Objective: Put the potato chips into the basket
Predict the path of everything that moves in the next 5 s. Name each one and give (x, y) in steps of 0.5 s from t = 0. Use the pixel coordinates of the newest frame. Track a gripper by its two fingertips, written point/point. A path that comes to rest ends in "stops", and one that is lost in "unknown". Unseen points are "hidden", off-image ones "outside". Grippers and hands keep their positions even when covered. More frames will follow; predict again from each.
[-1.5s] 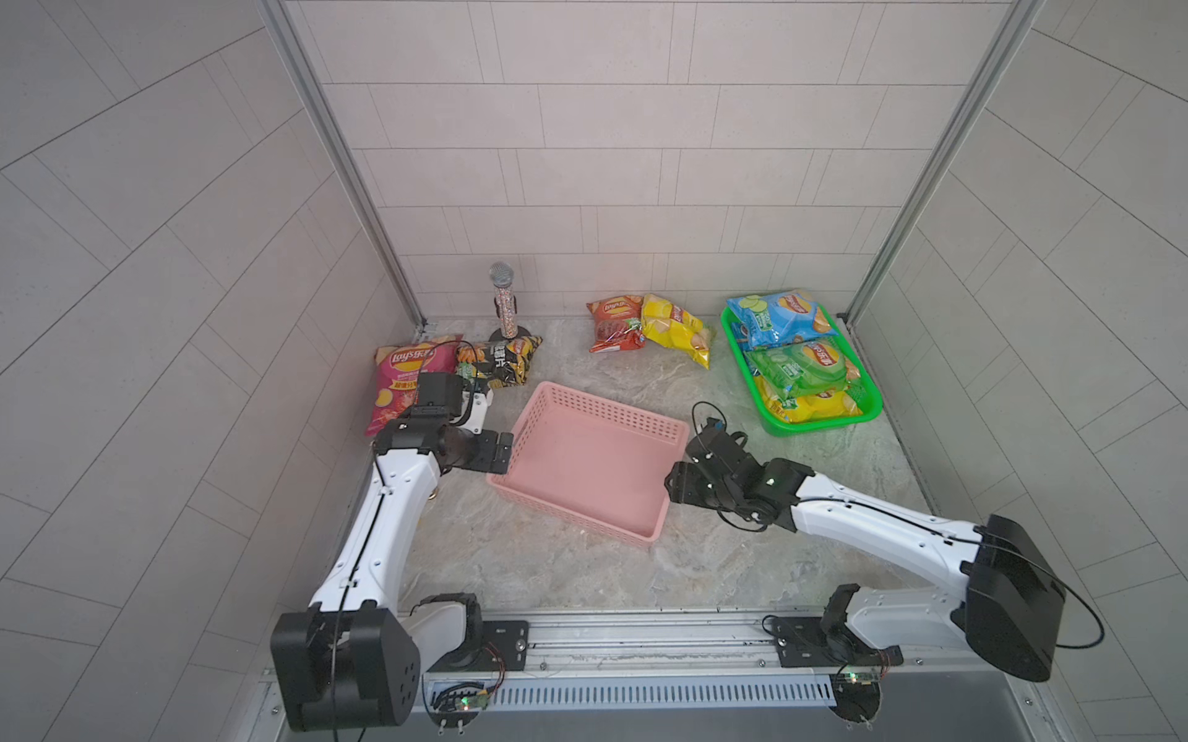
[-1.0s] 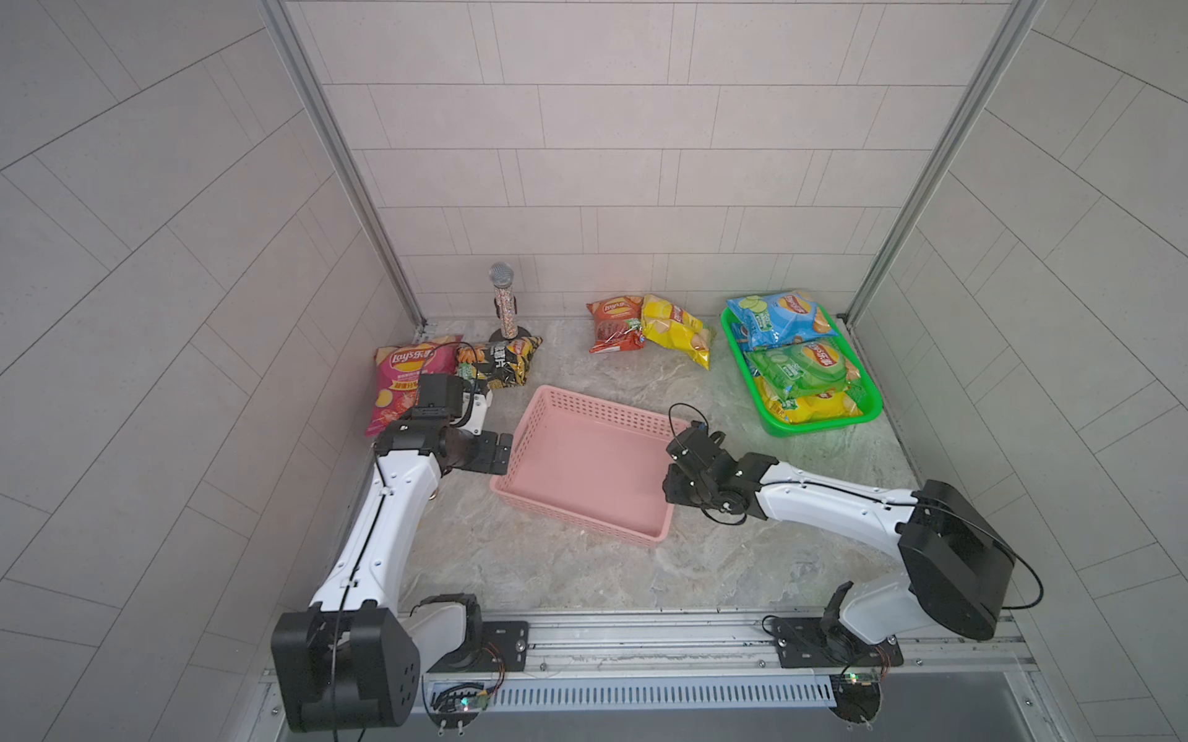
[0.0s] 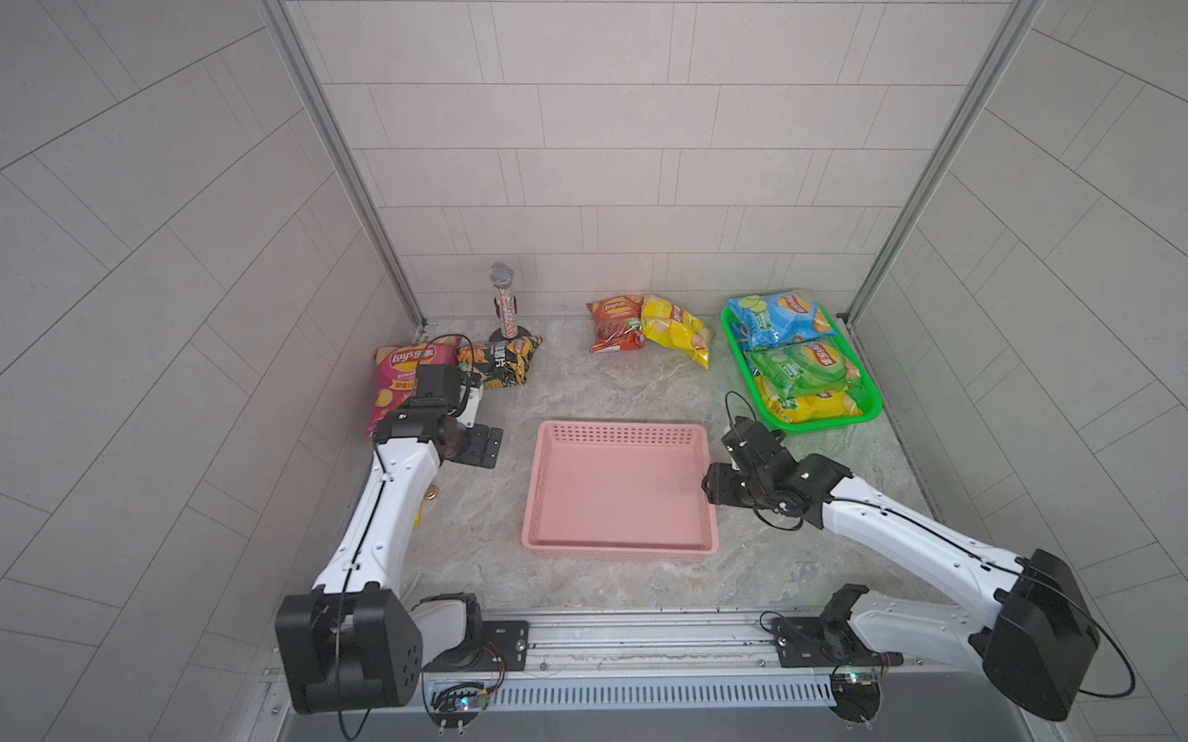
right gripper: (702, 488)/(702, 480) (678, 427)/(678, 414) (655, 366)/(654, 348) (650, 342)/(646, 322) (651, 339)/(646, 322) (655, 332)/(651, 325) (657, 335)/(653, 327) (666, 339)/(661, 325) (665, 339)/(658, 322) (666, 343)/(658, 325) (663, 347)/(657, 334)

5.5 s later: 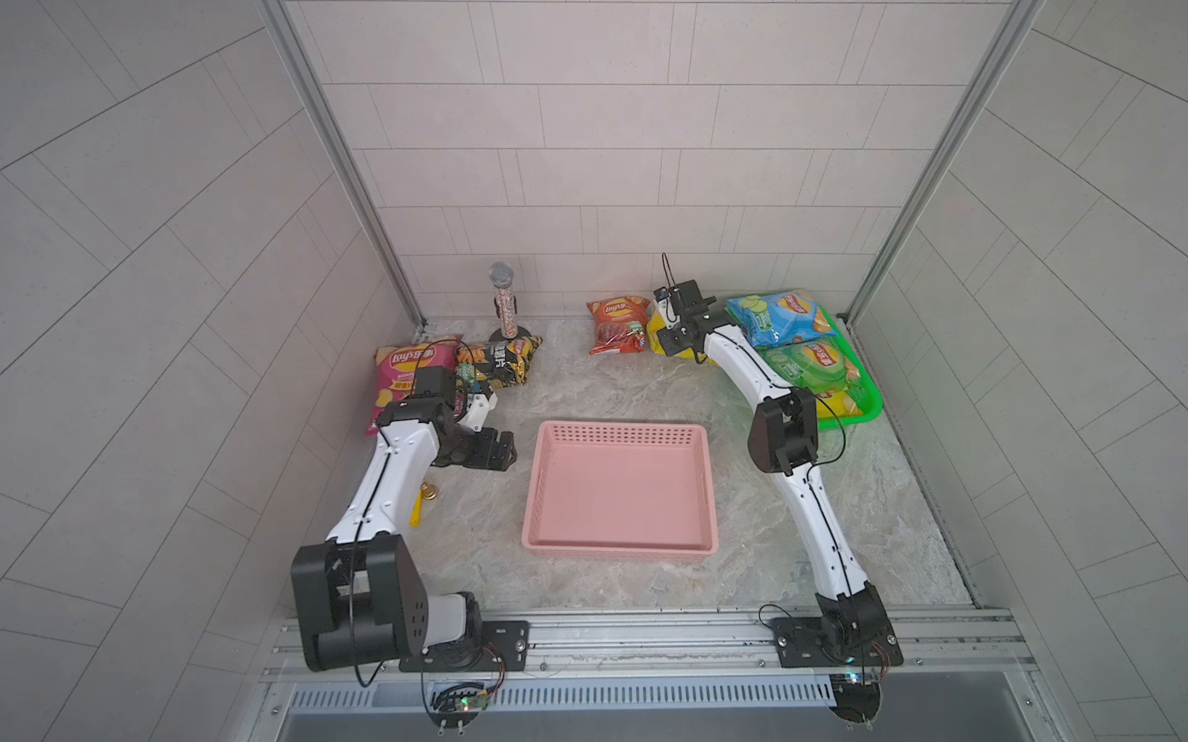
yellow chip bag: (681, 332) (683, 339) (685, 339) (672, 349) (622, 406) (565, 455) (537, 455) (546, 461) stops
left gripper: (518, 447)/(516, 454) (518, 447)/(516, 454) (518, 447)/(516, 454) (517, 447)/(515, 454) (513, 447)/(511, 454) (506, 446)/(504, 453) (487, 438)/(487, 445) (489, 438)/(489, 445) (494, 439)/(494, 447) (499, 441)/(499, 448) (504, 443)/(504, 450)
right gripper: (665, 345)/(661, 338) (665, 343)/(661, 336) (675, 329)/(671, 322) (670, 345)/(667, 338) (634, 411)/(630, 405) (582, 470)/(578, 464) (557, 480)/(553, 474) (558, 505)/(545, 490) (589, 497)/(574, 472) (604, 504)/(593, 484) (595, 519)/(587, 506)

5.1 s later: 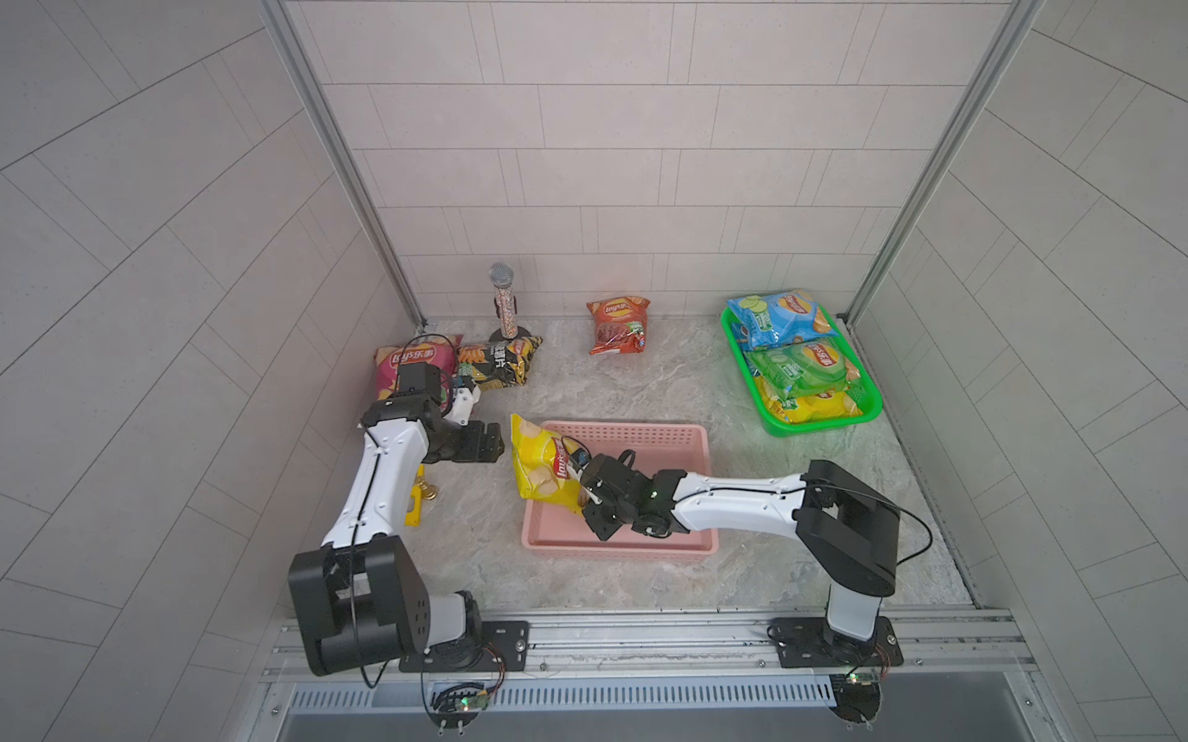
red chip bag: (618, 325) (618, 325) (618, 325) (618, 325) (618, 325) (618, 325) (618, 325) (618, 325) (619, 326) (628, 331) (644, 325)
right gripper: (592, 521)/(585, 510) (581, 525)/(574, 516) (603, 488)/(598, 480) (630, 386)/(627, 375) (637, 349)/(637, 333) (633, 346)/(633, 331) (633, 351)/(633, 334) (631, 346)/(631, 331) (635, 346)/(635, 337) (646, 345)/(644, 337) (664, 338)/(662, 331)

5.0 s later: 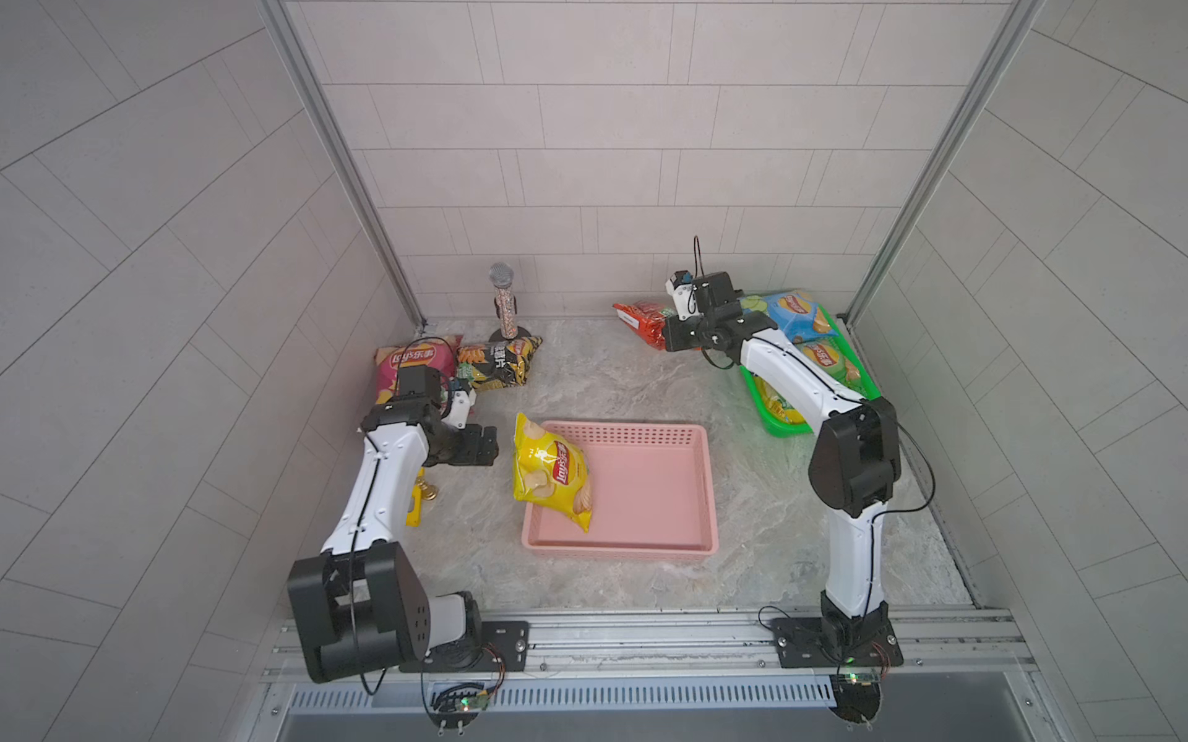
red chip bag: (644, 325) (634, 359) (624, 424) (626, 442) (620, 454) (620, 454) (622, 456) (624, 452) stops
left gripper: (499, 443)/(499, 451) (495, 429)/(495, 437) (508, 415)/(508, 422) (538, 403)/(538, 409) (563, 387)/(561, 393) (578, 391)/(576, 398) (580, 392)/(573, 404) (583, 397)/(570, 412) (584, 400)/(573, 413) stops
right gripper: (665, 338)/(663, 330) (659, 372)/(657, 366) (661, 441)/(659, 433) (668, 461)/(666, 453) (670, 471)/(668, 461) (670, 471)/(668, 462) (669, 473)/(669, 463) (670, 471)/(670, 462) (670, 469)/(670, 460) (668, 467)/(668, 458) (666, 468)/(673, 445)

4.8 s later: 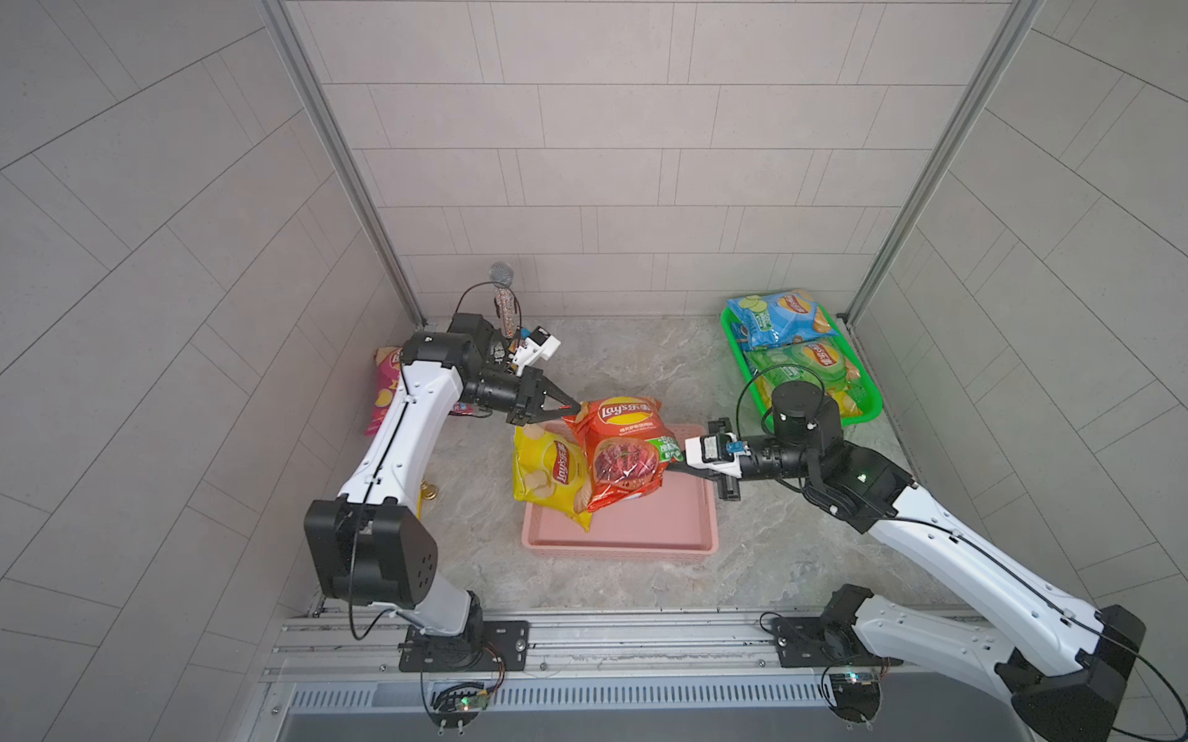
yellow chip bag: (551, 469) (551, 469) (551, 469) (551, 469) (551, 470) (551, 471) (551, 471) (550, 470) (544, 466) (535, 462) (529, 460)
red chip bag: (622, 449) (627, 432) (625, 444) (616, 460) (608, 475) (607, 481) (608, 482) (601, 481) (590, 478) (577, 476) (574, 475)
left gripper: (581, 406)/(577, 412) (577, 386)/(575, 391) (594, 404)/(591, 410) (600, 427)/(596, 432) (589, 449)/(583, 456) (588, 451)/(573, 470) (533, 435)/(523, 457) (518, 456)/(512, 471) (520, 468)/(514, 479) (514, 460)/(510, 470) (509, 447)/(505, 456)
right gripper: (665, 467)/(666, 456) (670, 469)/(687, 421) (669, 454)/(697, 420) (658, 454)/(692, 428) (640, 463)/(673, 440) (643, 463)/(665, 452) (653, 473)/(660, 467) (642, 492)/(642, 484) (626, 498)/(624, 490) (613, 498)/(611, 491) (614, 492)/(613, 484)

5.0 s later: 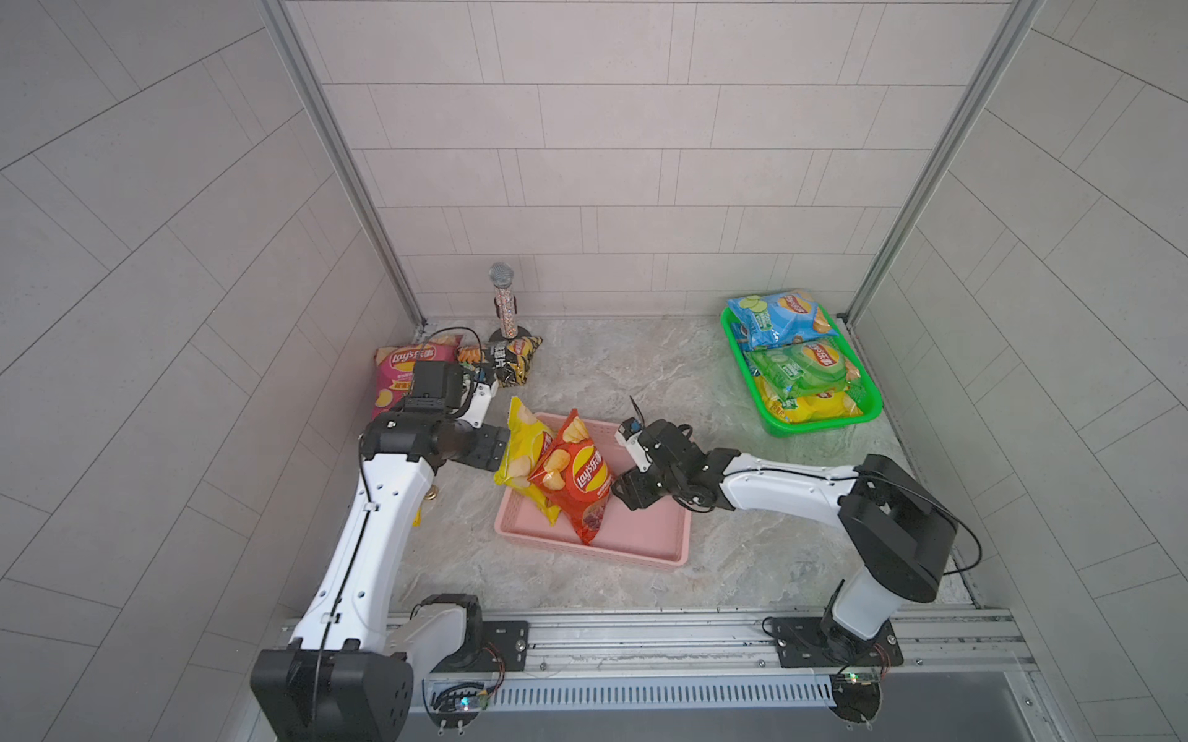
red chip bag: (574, 475) (575, 476) (578, 478) (584, 480) (587, 480) (585, 480) (584, 474) (582, 465) (581, 456) stops
right gripper: (614, 492)/(613, 484) (658, 482)/(656, 475) (678, 482)/(676, 475) (679, 475)/(678, 468) (682, 461)/(680, 454) (630, 523)/(626, 516) (610, 528)/(606, 521) (602, 514)/(598, 506) (594, 499)/(590, 492) (588, 495)/(585, 486) (611, 503)/(594, 479)

